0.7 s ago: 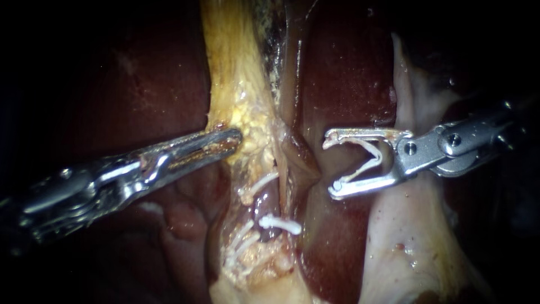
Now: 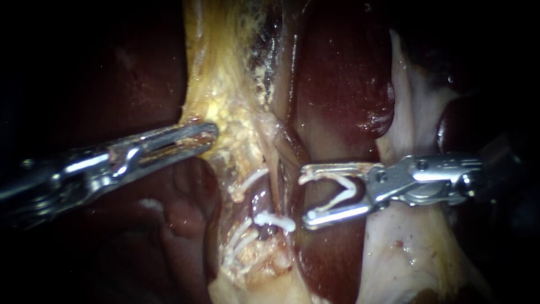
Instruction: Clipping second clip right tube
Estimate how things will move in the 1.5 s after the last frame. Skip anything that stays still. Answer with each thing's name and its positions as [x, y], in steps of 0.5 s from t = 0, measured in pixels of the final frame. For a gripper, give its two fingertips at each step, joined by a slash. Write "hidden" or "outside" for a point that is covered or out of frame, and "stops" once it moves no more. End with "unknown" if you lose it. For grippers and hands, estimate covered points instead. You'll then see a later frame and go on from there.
white surgical clip: [331, 192] [297, 206] [275, 209] [273, 208]
left gripper: [217, 128]/[211, 145] [203, 138]/[197, 156] stops
right gripper: [300, 171]/[305, 224] [272, 184]/[275, 231] [251, 191]/[255, 232] [249, 205]/[251, 216]

